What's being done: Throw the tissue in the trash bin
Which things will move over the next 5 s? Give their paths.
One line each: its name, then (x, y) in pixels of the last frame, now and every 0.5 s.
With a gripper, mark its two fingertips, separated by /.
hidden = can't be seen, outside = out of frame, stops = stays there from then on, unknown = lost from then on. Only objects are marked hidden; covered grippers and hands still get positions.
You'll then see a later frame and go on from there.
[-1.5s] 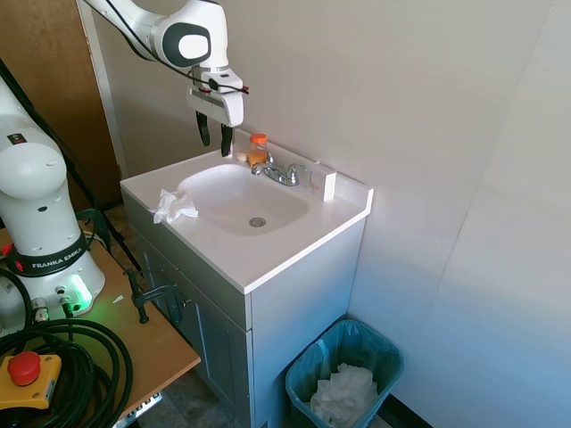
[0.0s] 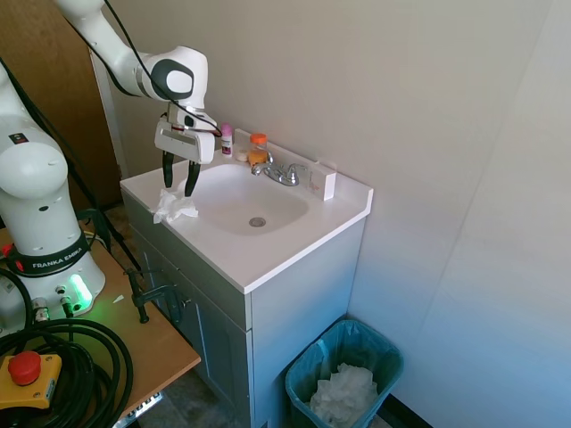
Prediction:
crumpled white tissue: (174, 206) (170, 208) (168, 209) (170, 208) (192, 190) (229, 157) (304, 184) (349, 249) (335, 304) (322, 359) (314, 392)
white robot gripper with black fingers: (169, 186)/(187, 196) (166, 194)/(185, 205) (167, 199)/(182, 209) (172, 201)/(179, 206) (194, 185)/(197, 188) (229, 154)/(232, 157) (304, 178)/(306, 183) (354, 230)/(356, 236) (357, 245)/(359, 254) (360, 260)/(361, 273) (361, 269)/(363, 284)

